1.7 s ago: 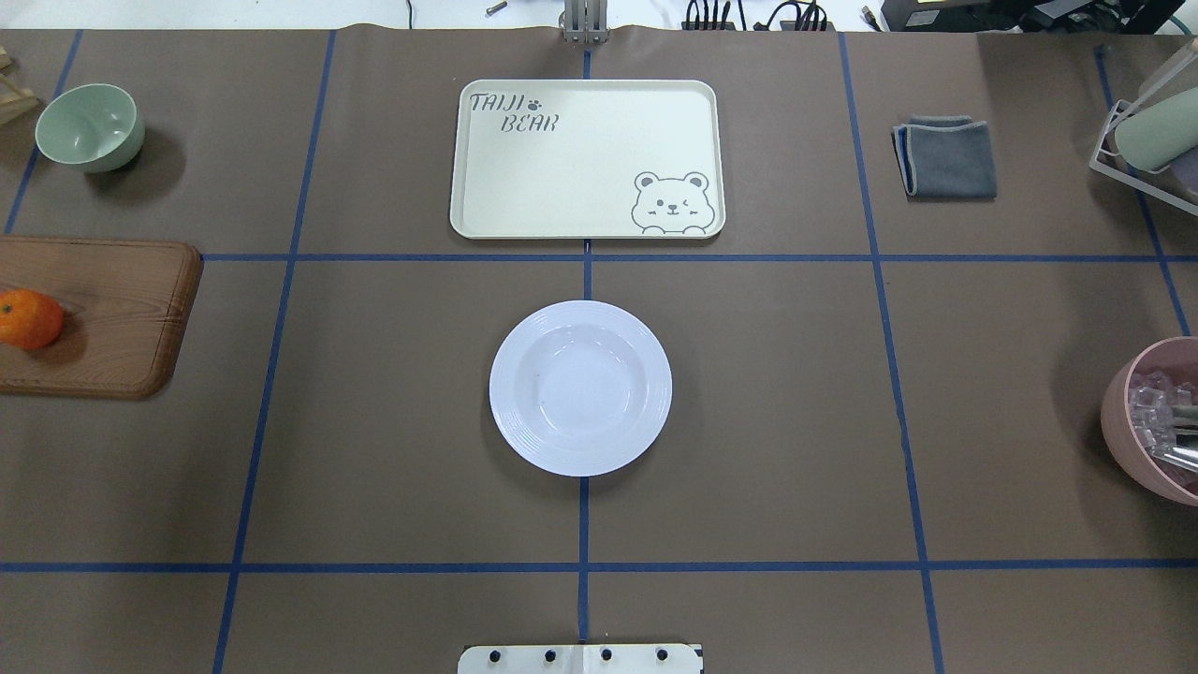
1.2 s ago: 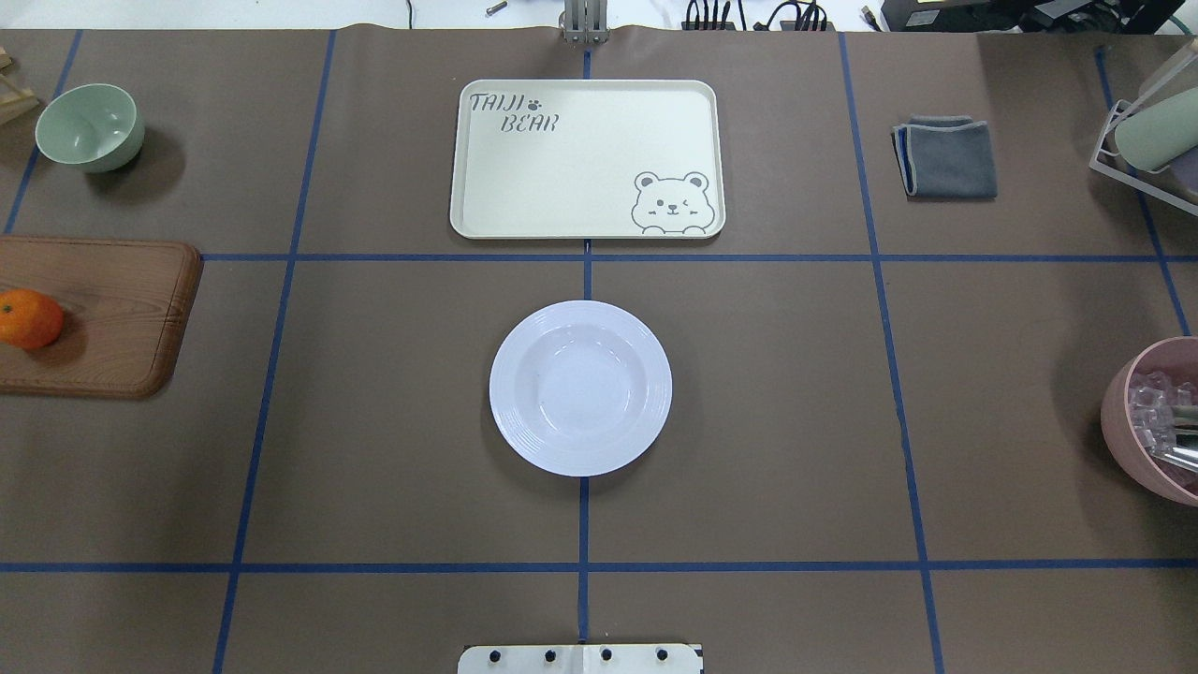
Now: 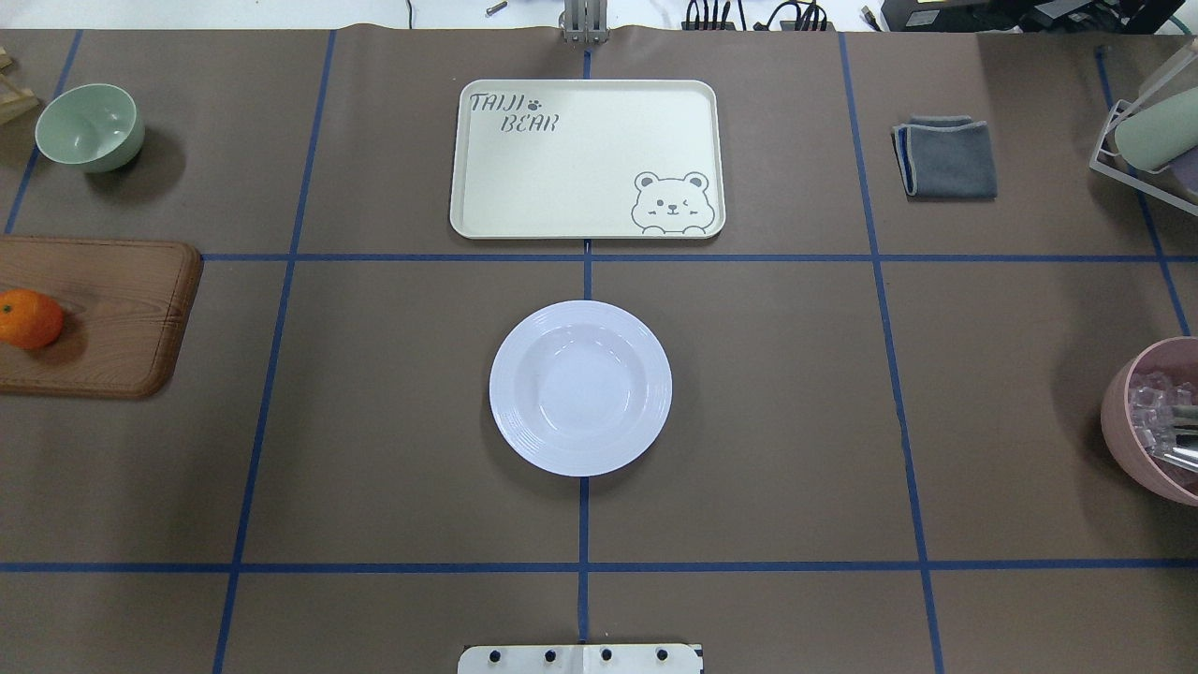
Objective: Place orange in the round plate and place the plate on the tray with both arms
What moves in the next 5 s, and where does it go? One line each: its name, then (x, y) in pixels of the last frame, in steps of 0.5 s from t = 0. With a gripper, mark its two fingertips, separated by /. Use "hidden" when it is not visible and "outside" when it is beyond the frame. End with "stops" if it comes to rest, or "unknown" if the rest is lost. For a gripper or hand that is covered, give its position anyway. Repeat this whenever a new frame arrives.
orange: (28, 320) (28, 320) (28, 320) (28, 320) (28, 320) (26, 321) (24, 322) (81, 284) (232, 261) (517, 330) (569, 380)
robot's left gripper: outside outside outside outside/(45, 266) outside/(57, 287) outside/(53, 316) outside/(48, 330) (54, 285)/(104, 284) (308, 268)/(363, 251) (501, 356)/(554, 337) (545, 396)/(596, 379)

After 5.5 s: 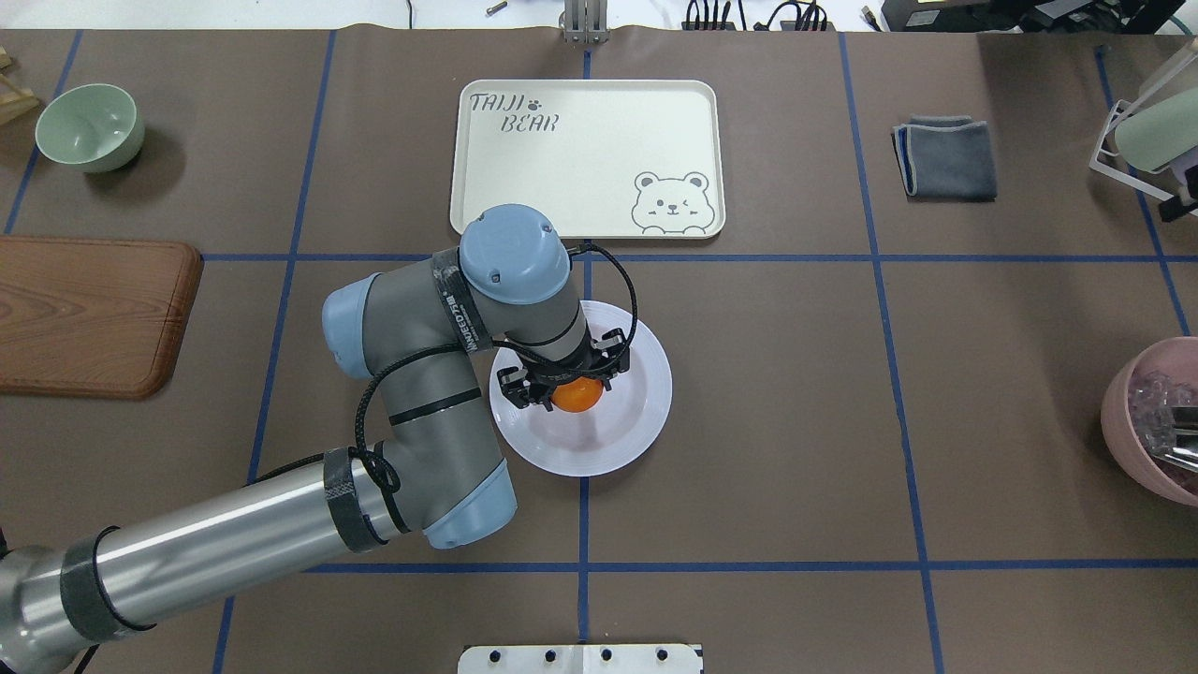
orange: (577, 386) (575, 387) (575, 389) (575, 389) (575, 389) (575, 389) (575, 389) (575, 389) (572, 389) (563, 385) (548, 381)
white round plate: (580, 388) (580, 388) (580, 388) (580, 388) (580, 388) (580, 388) (580, 388) (580, 388) (578, 387) (568, 385) (555, 381)
robot's left gripper: (549, 399)/(599, 382) (548, 401)/(598, 384) (546, 392)/(606, 373) (463, 289)/(536, 273) (268, 124)/(345, 111) (178, 72)/(261, 73) (164, 66)/(247, 68) stops
robot's right gripper: (1163, 229)/outside (1037, 223)/(1095, 245) (989, 237)/(1045, 260) (841, 277)/(897, 301) (696, 307)/(746, 337) (652, 323)/(696, 354) (642, 343)/(681, 376) (625, 362)/(666, 393) (608, 370)/(649, 401) (593, 371)/(635, 402) (590, 369)/(627, 397)

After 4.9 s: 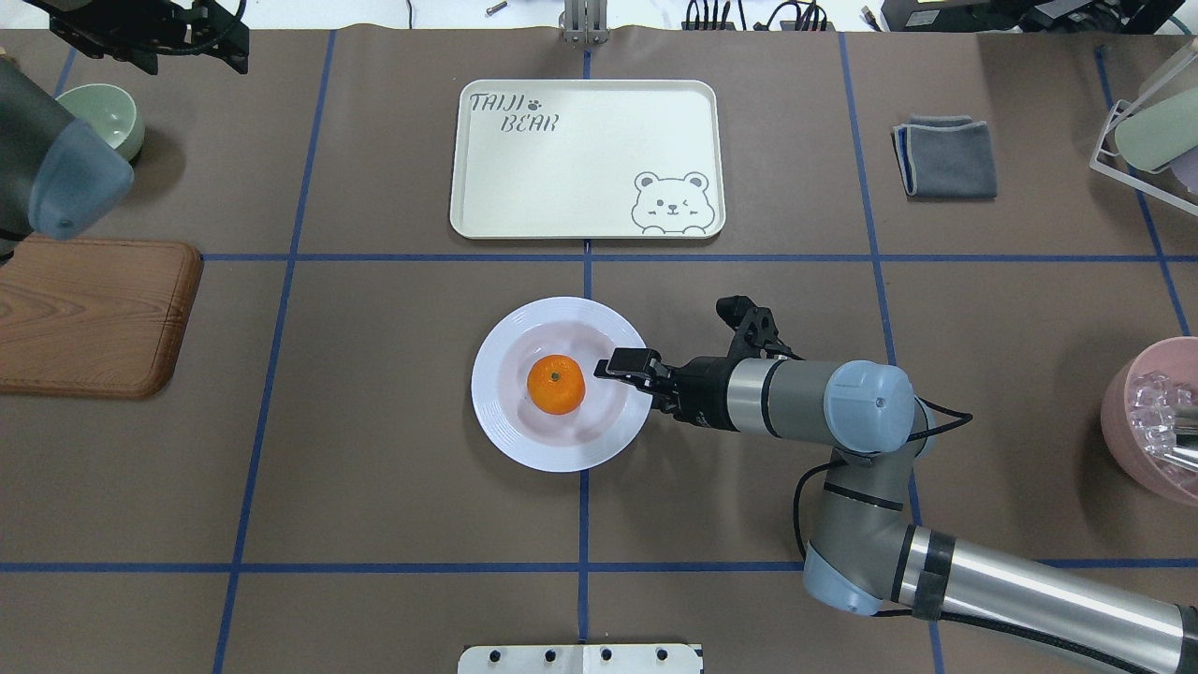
orange: (556, 384) (532, 375) (524, 340) (516, 279) (518, 209) (545, 122) (559, 111) (564, 122) (568, 129) stops
white round plate: (562, 384) (539, 374) (534, 343) (532, 289) (535, 224) (556, 137) (568, 125) (572, 136) (577, 146) stops
robot's left gripper: (156, 62)/(240, 63) (156, 62)/(240, 64) (152, 66)/(236, 68) (150, 69)/(234, 70) (149, 70)/(232, 71) (139, 77)/(223, 77) (138, 77)/(222, 78) (137, 78)/(221, 79) (132, 83)/(216, 84) (112, 102)/(196, 102) (24, 138)/(109, 148)
robot's right gripper: (591, 370)/(631, 400) (592, 371)/(603, 380) (585, 362)/(588, 365) (571, 326)/(572, 328) (599, 226)/(600, 229) (609, 149)/(610, 152) (618, 144)/(618, 147) (617, 155)/(619, 160) (642, 154)/(676, 197) (781, 146)/(845, 175) (1075, 178)/(1157, 169)

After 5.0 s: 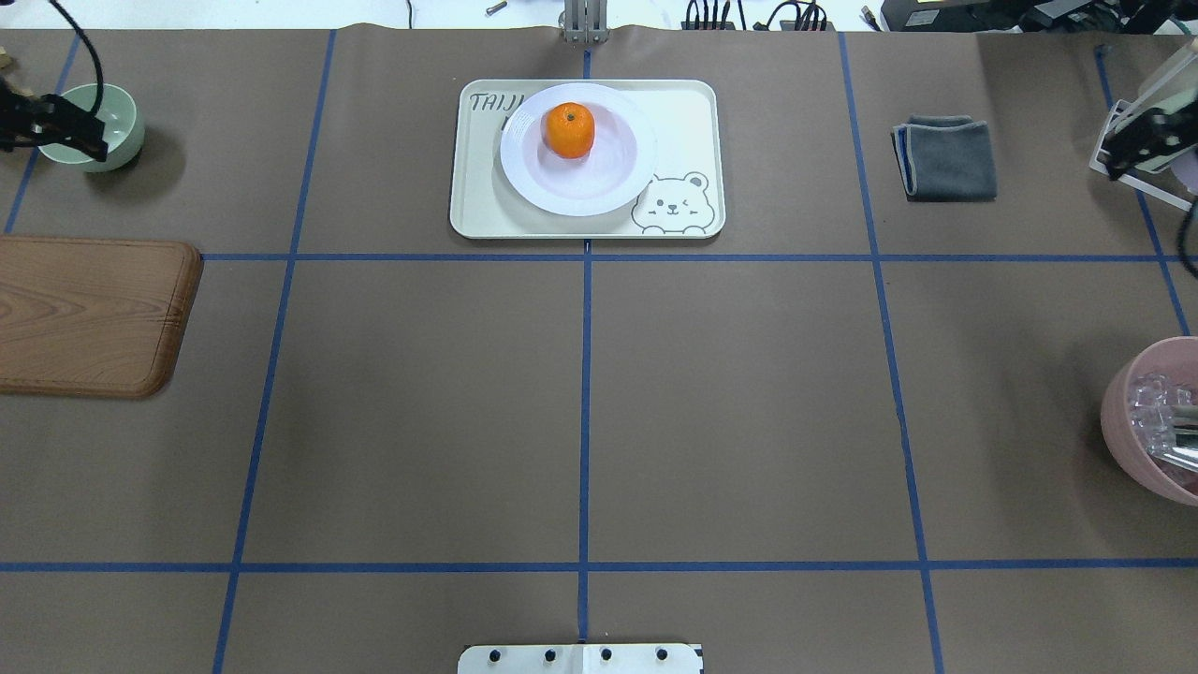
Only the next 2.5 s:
robot's left gripper: (11, 143)/(97, 153) outside outside outside stops
robot's right gripper: (1101, 183)/(1184, 171) outside outside outside stops

